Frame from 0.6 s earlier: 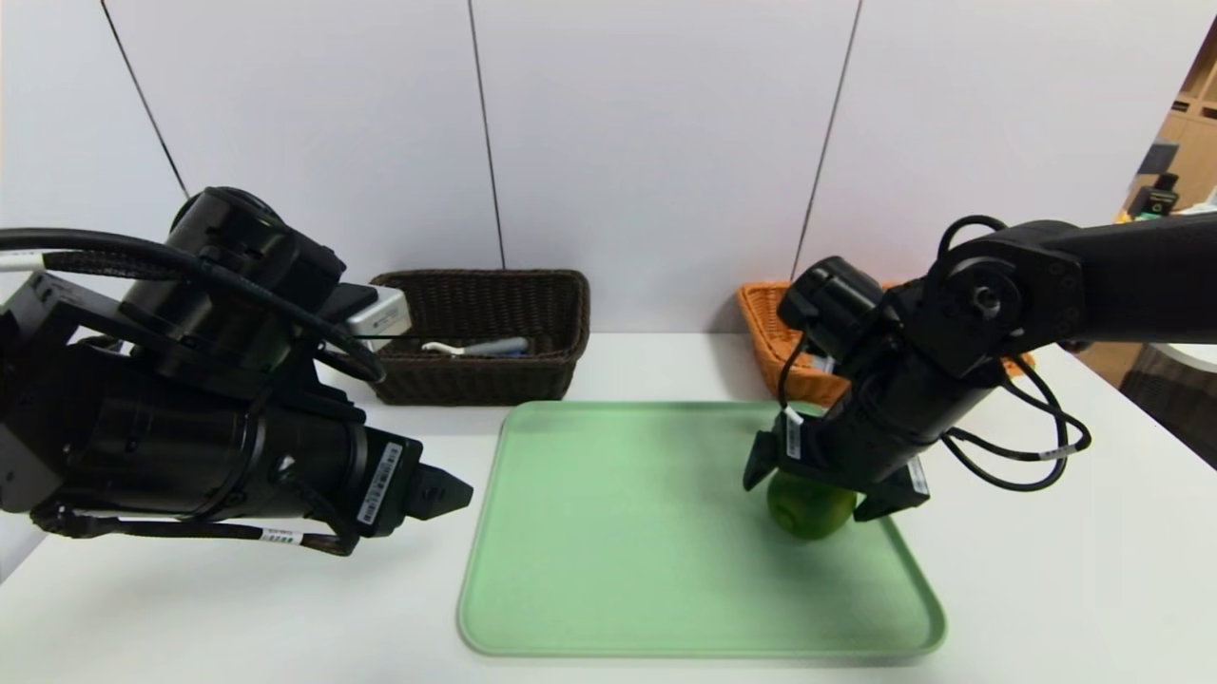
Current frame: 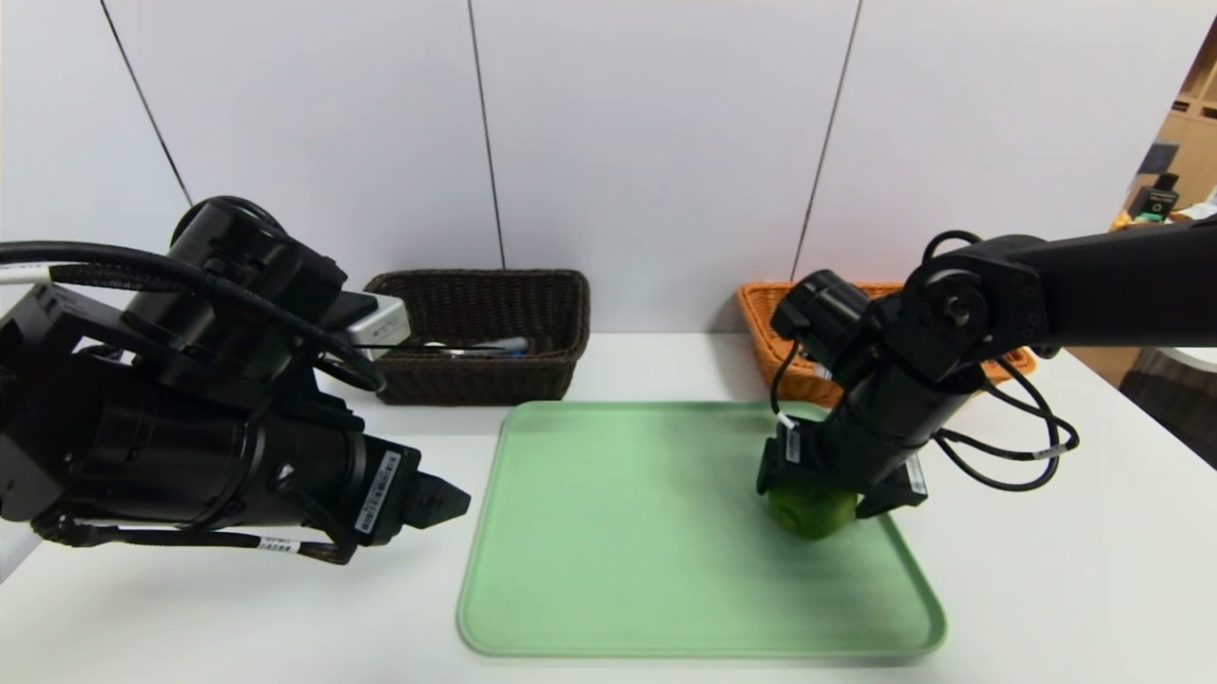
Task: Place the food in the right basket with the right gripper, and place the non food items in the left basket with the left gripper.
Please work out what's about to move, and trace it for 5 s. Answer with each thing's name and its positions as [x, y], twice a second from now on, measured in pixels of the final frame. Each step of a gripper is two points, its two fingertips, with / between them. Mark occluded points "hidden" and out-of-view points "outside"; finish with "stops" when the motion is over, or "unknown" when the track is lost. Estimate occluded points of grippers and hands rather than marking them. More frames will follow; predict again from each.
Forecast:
green lime: [812, 500] [835, 450] [858, 399] [877, 349] [878, 308] [873, 310] [866, 318] [860, 332] [861, 337] stops
robot's left gripper: [354, 462]/[460, 494] [358, 456]/[465, 487] [357, 459]/[463, 491] [354, 458]/[460, 489] [357, 461]/[463, 492] [361, 458]/[467, 488] [372, 459]/[475, 488] [370, 458]/[474, 487] [367, 455]/[471, 484] [357, 445]/[463, 473] [284, 411]/[404, 435]
robot's right gripper: [768, 493]/[863, 513] [784, 491]/[846, 504] [794, 438]/[856, 451] [847, 328]/[906, 339] [844, 288]/[897, 299] [844, 287]/[892, 292] [839, 305]/[884, 305] [834, 321]/[877, 321] [830, 319]/[886, 319] [837, 300]/[909, 300] [886, 284]/[979, 285]

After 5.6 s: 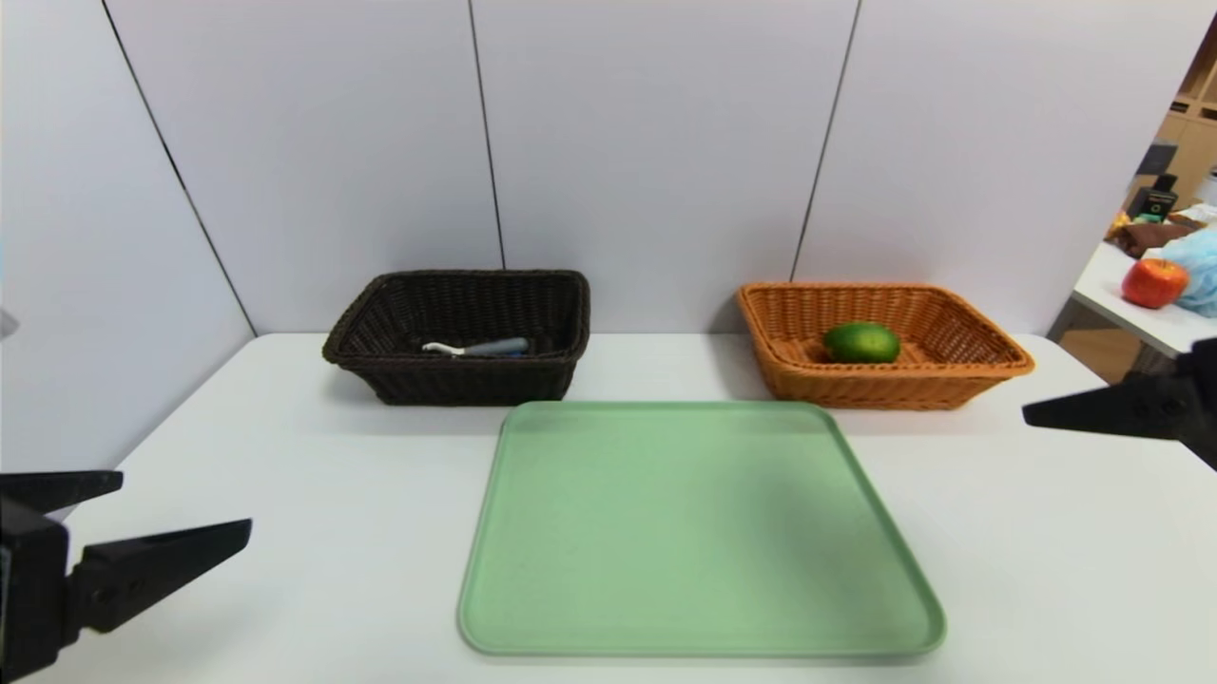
robot's left gripper: [105, 476]/[242, 512] outside/[55, 660] outside outside outside outside outside outside outside stops
robot's right gripper: [1042, 414]/[1153, 395] outside outside outside outside outside outside outside outside stops

